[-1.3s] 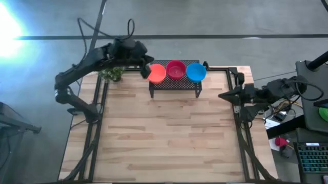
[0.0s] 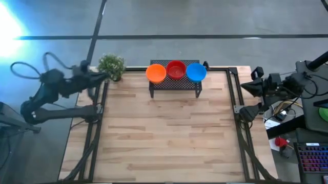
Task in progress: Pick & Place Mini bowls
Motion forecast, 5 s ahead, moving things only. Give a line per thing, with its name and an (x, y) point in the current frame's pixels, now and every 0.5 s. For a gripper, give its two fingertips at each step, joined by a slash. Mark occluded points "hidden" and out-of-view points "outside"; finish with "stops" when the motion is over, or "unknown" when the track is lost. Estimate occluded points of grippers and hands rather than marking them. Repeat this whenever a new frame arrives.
robot's left gripper: (113, 73)/(113, 73) (88, 76)/(88, 76) (91, 79)/(91, 79) (94, 81)/(94, 81) (110, 86)/(110, 86) (122, 95)/(122, 95) (126, 100)/(126, 100) (127, 103)/(127, 103) (129, 105)/(129, 105) stops
robot's right gripper: (239, 86)/(239, 86) (247, 83)/(247, 83) (245, 85)/(245, 85) (243, 86)/(243, 86) (233, 96)/(233, 96) (222, 107)/(222, 107) (216, 113)/(216, 113) (214, 117)/(214, 117) stops

